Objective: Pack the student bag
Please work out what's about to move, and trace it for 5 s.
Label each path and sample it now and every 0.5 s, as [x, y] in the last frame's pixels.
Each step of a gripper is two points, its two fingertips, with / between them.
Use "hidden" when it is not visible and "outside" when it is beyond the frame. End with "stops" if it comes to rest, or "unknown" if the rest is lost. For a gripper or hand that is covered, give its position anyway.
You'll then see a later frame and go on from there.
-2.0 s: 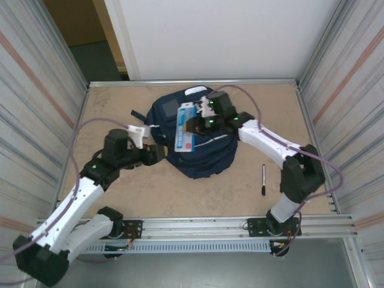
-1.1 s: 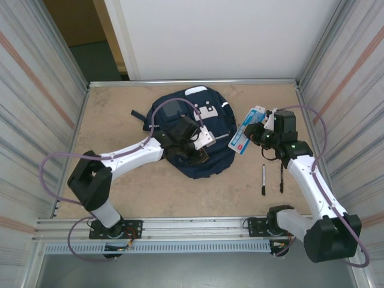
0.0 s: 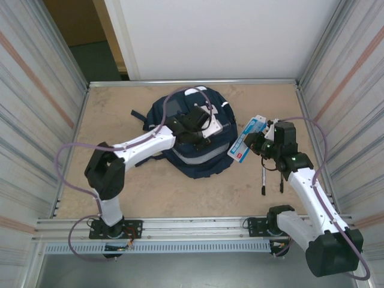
navy blue backpack: [193, 131] [200, 133] [204, 137] [204, 135] [204, 133] [204, 133] [204, 133] [203, 133] [203, 133] [200, 132] [189, 127]
blue and white stationery package: [247, 139] [223, 145] [208, 134] hidden hidden hidden hidden hidden hidden hidden hidden
robot's left gripper: [194, 132]/[194, 133] [191, 105]/[191, 105] [198, 104]/[198, 104] [202, 104]/[202, 104] [199, 102]/[199, 102] [194, 108]/[194, 108] [196, 124]/[196, 124] [178, 137]/[189, 139] [149, 143]/[163, 142] [152, 151]/[164, 148] [170, 162]/[181, 161]
robot's right gripper: [245, 138]/[246, 139] [221, 144]/[222, 144] [208, 135]/[209, 136] [202, 123]/[203, 124] [200, 118]/[202, 124] [211, 122]/[216, 129] [244, 132]/[253, 137] [254, 134]/[264, 139] [246, 141]/[256, 147] [224, 143]/[233, 147] [219, 126]/[228, 130]

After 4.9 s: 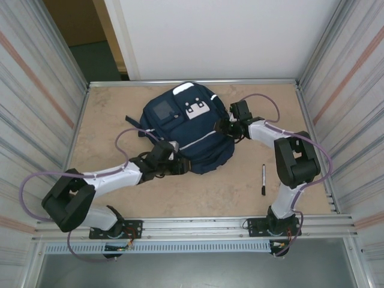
navy blue backpack: [189, 127] [190, 127] [190, 127] [189, 128] [177, 136] [170, 139] [172, 139] [175, 139] [179, 139] stops
robot's left gripper: [165, 160]/[177, 158] [165, 152]/[177, 149] [142, 127]/[153, 123] [147, 130]/[147, 130] [142, 148]/[142, 148] [130, 163]/[141, 155] [134, 155]/[134, 155] [144, 153]/[144, 153] [149, 152]/[149, 152] stops
robot's right gripper: [218, 127]/[227, 131] [214, 128]/[224, 130] [216, 147]/[227, 147] [212, 153]/[223, 154] [206, 137]/[216, 139] [204, 137]/[214, 137] [182, 165]/[192, 163] [166, 162]/[178, 160] [172, 170]/[182, 163] [179, 163]/[182, 160] [190, 154]/[190, 154]

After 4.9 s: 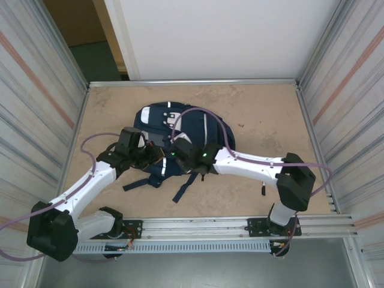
navy blue backpack: [180, 139] [178, 138] [182, 137] [187, 135] [181, 137] stops
robot's left gripper: [151, 152]/[151, 152] [147, 152]/[147, 151] [140, 147]/[140, 147] [130, 134]/[139, 125] [141, 162]/[152, 150] [145, 150]/[145, 150] [135, 149]/[135, 149] [142, 154]/[151, 144] [147, 157]/[155, 149] [145, 151]/[145, 151] [143, 142]/[144, 140]
robot's right gripper: [186, 156]/[187, 156] [207, 154]/[207, 154] [220, 152]/[221, 152] [198, 152]/[198, 152] [173, 161]/[174, 161] [169, 165]/[169, 165] [197, 167]/[198, 167] [185, 163]/[185, 163] [175, 165]/[176, 164] [188, 164]/[189, 164] [186, 156]/[186, 156]

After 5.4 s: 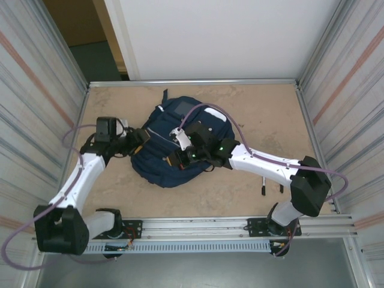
navy blue backpack: [181, 141] [187, 142] [183, 140] [185, 141] [187, 143] [189, 145] [189, 144] [189, 143] [189, 142] [191, 142] [194, 142]
robot's left gripper: [129, 146]/[137, 138] [144, 152]/[144, 152] [137, 150]/[137, 150] [127, 139]/[133, 133] [137, 160]/[146, 152] [141, 151]/[141, 151] [143, 149]/[143, 149] [136, 151]/[142, 143] [140, 148]/[147, 141] [156, 138]/[156, 138] [162, 140]/[162, 140]
robot's right gripper: [167, 159]/[168, 158] [167, 164]/[168, 163] [187, 166]/[187, 166] [170, 161]/[170, 161] [166, 166]/[166, 166] [176, 168]/[176, 168] [204, 161]/[205, 160] [207, 153]/[215, 149] [210, 136]/[226, 132] [189, 166]/[201, 157] [191, 169]/[201, 162]

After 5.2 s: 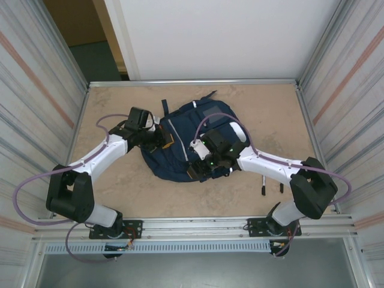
robot's left gripper: [163, 140]/[163, 140] [163, 139]/[163, 139] [166, 136]/[166, 136] [167, 136]/[167, 135] [168, 135]/[168, 135] [167, 137]/[167, 137] [168, 142]/[168, 142] [159, 148]/[166, 144] [164, 158]/[172, 157] [162, 157]/[171, 158] [170, 159]/[178, 162]
robot's right gripper: [190, 172]/[199, 163] [190, 166]/[198, 158] [192, 157]/[201, 153] [194, 155]/[206, 148] [196, 156]/[202, 152] [197, 157]/[198, 156] [184, 165]/[186, 165] [185, 164]/[191, 161] [199, 146]/[207, 143] [199, 146]/[207, 142] [200, 144]/[209, 140]

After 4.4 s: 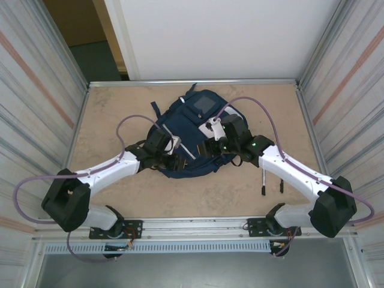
navy blue backpack: [197, 136] [197, 136] [197, 136] [196, 136] [197, 136] [197, 136] [191, 134] [183, 134] [179, 136] [176, 136] [184, 131]
robot's left gripper: [162, 156]/[171, 157] [170, 159]/[178, 162] [171, 159]/[175, 161] [172, 152]/[172, 152] [178, 152]/[178, 152] [175, 153]/[175, 153] [164, 148]/[164, 148] [178, 153]/[178, 153] [183, 153]/[183, 153] [177, 153]/[177, 153] [160, 151]/[160, 151]
robot's right gripper: [199, 146]/[207, 142] [200, 145]/[208, 140] [204, 141]/[213, 136] [210, 137]/[229, 134] [197, 145]/[211, 158] [202, 152]/[204, 154] [207, 144]/[207, 144] [211, 129]/[219, 137] [201, 146]/[209, 157] [200, 151]/[201, 152] [210, 140]/[212, 144]

